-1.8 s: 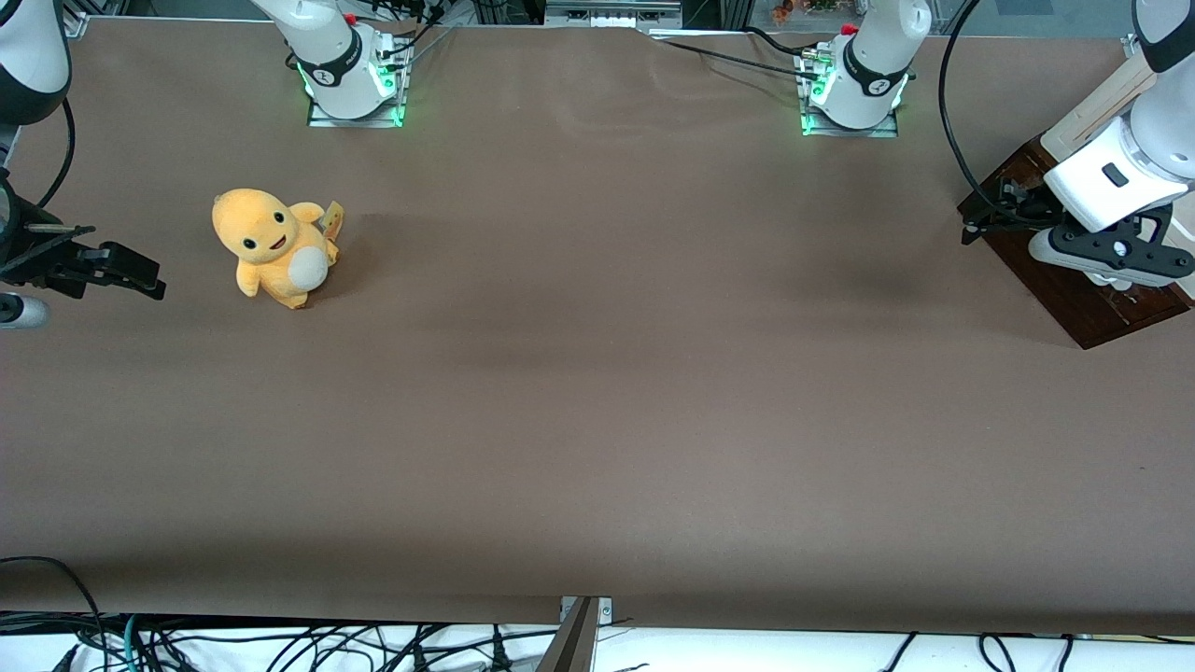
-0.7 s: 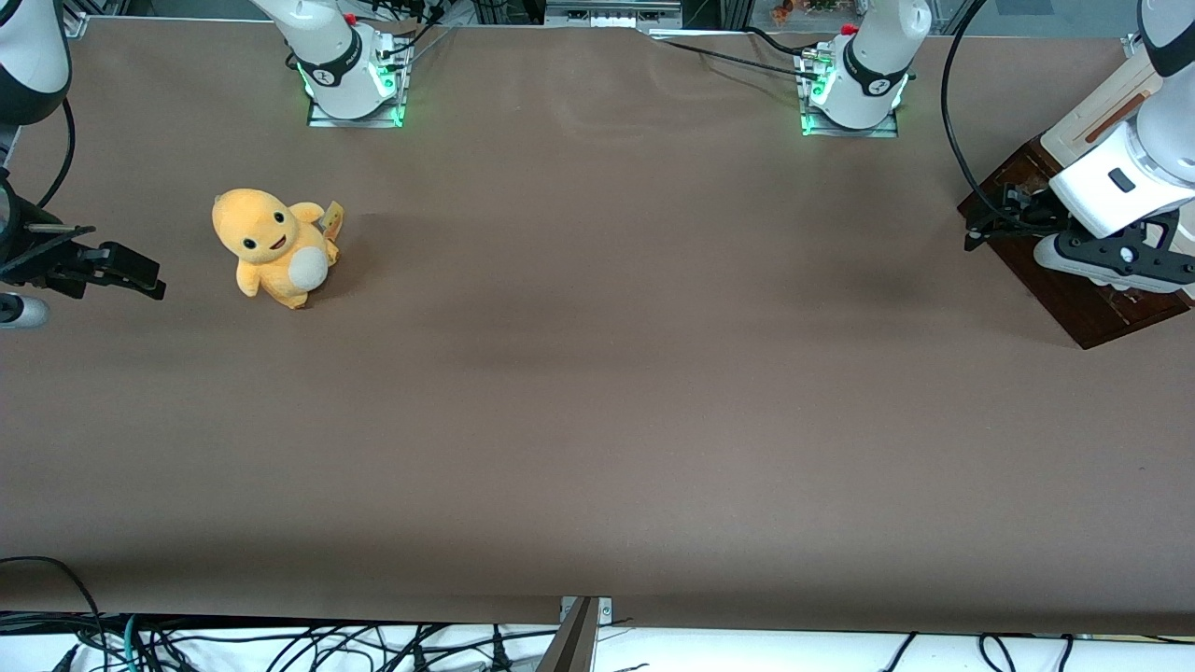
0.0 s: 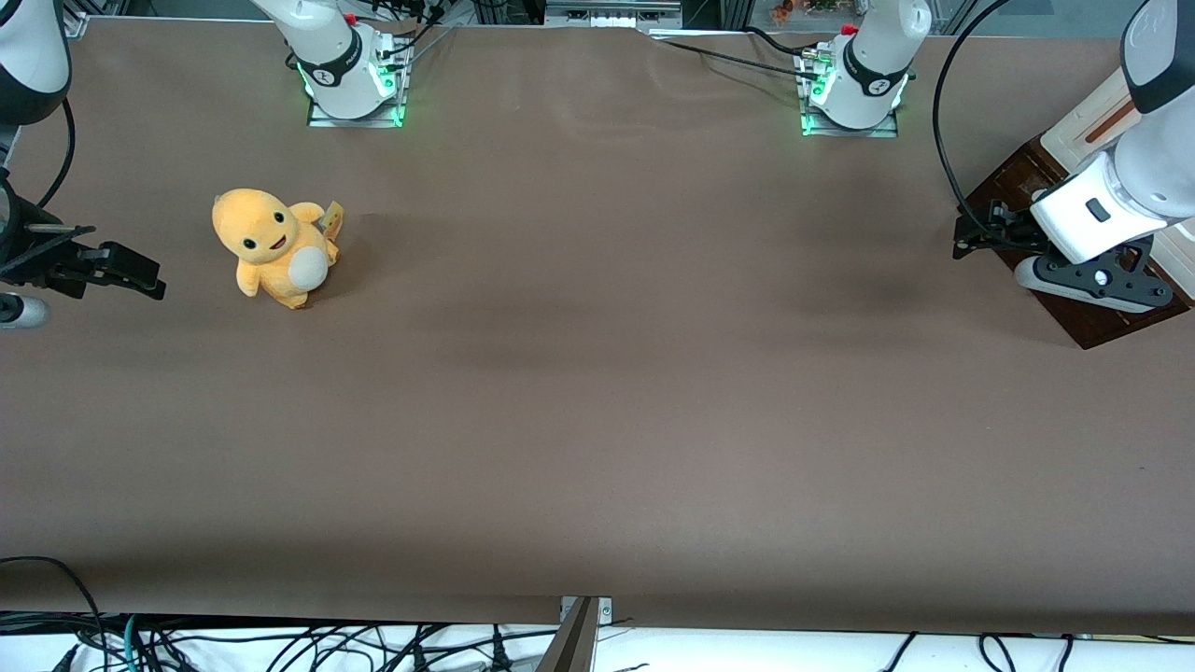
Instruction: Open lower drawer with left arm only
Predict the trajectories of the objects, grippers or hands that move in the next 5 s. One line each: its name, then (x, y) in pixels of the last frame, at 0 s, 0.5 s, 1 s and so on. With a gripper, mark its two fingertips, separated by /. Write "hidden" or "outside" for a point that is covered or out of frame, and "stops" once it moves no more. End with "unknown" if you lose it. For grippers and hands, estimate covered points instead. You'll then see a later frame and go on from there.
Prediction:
gripper: (958, 253)/(1028, 269) (965, 240)/(1041, 240) (977, 230)/(1055, 214) (987, 244)/(1050, 221) (1007, 251)/(1052, 227) (1039, 247)/(1075, 227) (1050, 246)/(1078, 231) (1059, 239)/(1074, 231) (1064, 238)/(1071, 233) (1059, 240)/(1067, 236) (1048, 251)/(1056, 246)

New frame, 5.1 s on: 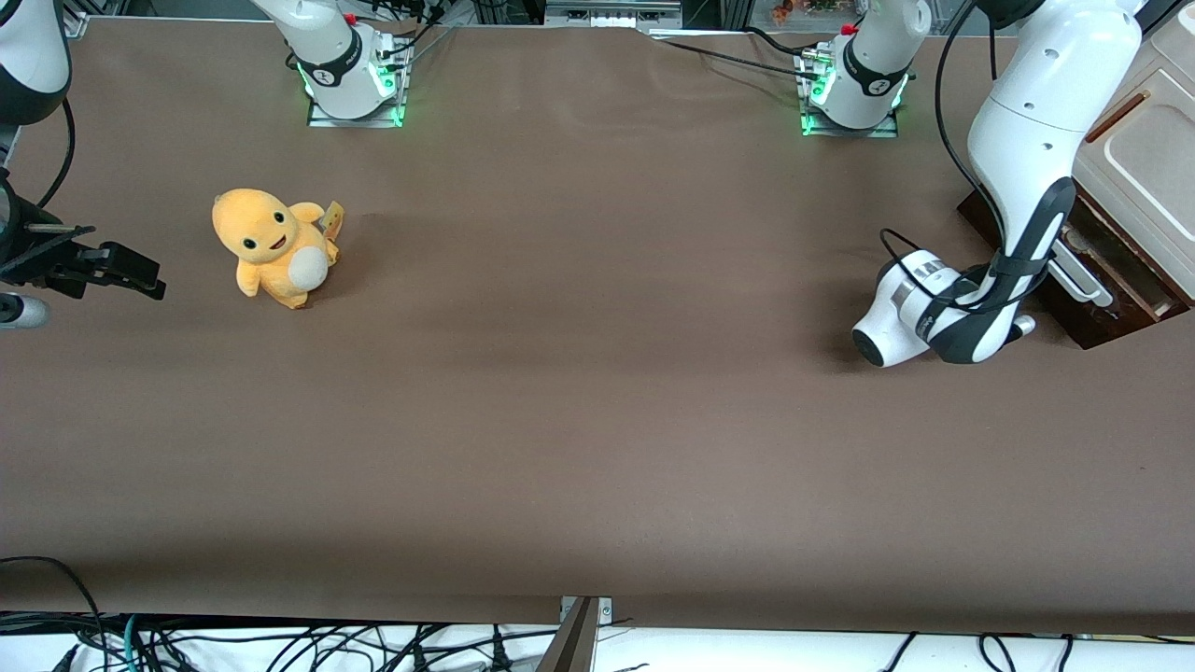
lower wooden drawer with metal handle: (1083, 245) (1075, 249) (1068, 253) (1064, 255) stops
gripper: (1045, 254)/(1052, 249) (1032, 258)/(1040, 253) (1026, 260)/(1033, 255) (1019, 264)/(1027, 259) (1016, 265)/(1024, 261) (1015, 266)/(1022, 261) (1013, 266)/(1021, 262) (1013, 267)/(1020, 262) (1012, 267)/(1020, 262) (992, 263)/(1008, 252) (977, 270)/(1012, 247)

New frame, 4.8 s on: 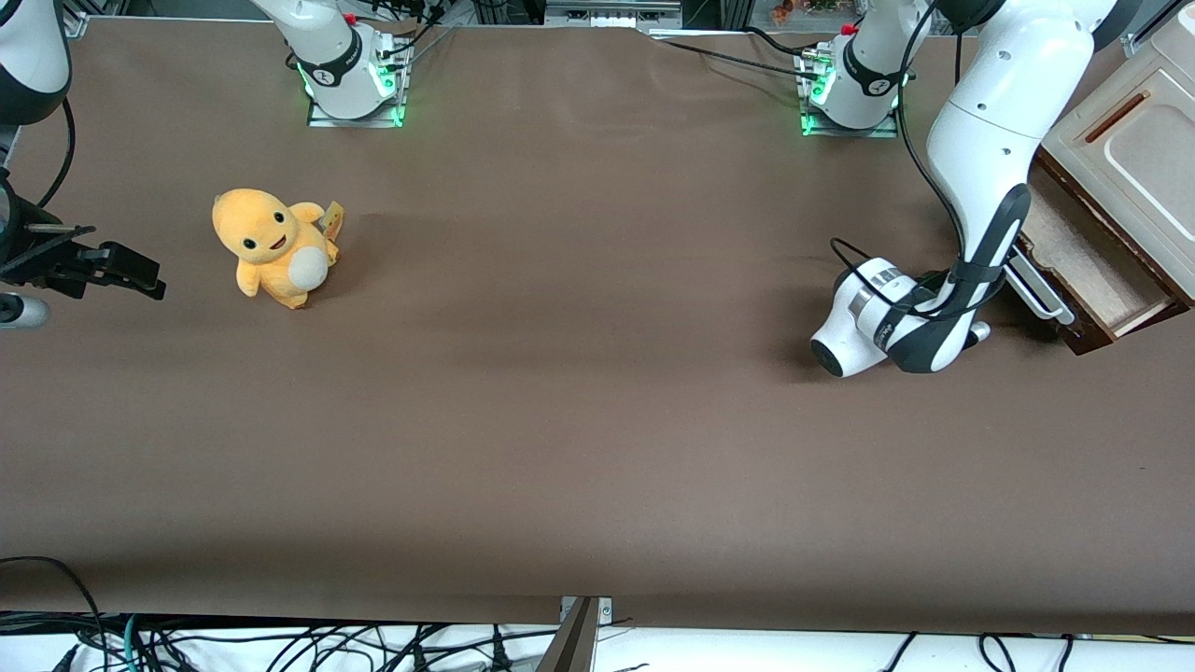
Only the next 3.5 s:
gripper: (980, 268)/(1012, 248) (976, 272)/(1016, 252) (961, 268)/(1020, 249) (949, 258)/(1023, 240) (991, 244)/(1067, 237) (957, 275)/(1028, 274) (959, 275)/(1030, 273) (958, 254)/(1029, 253)

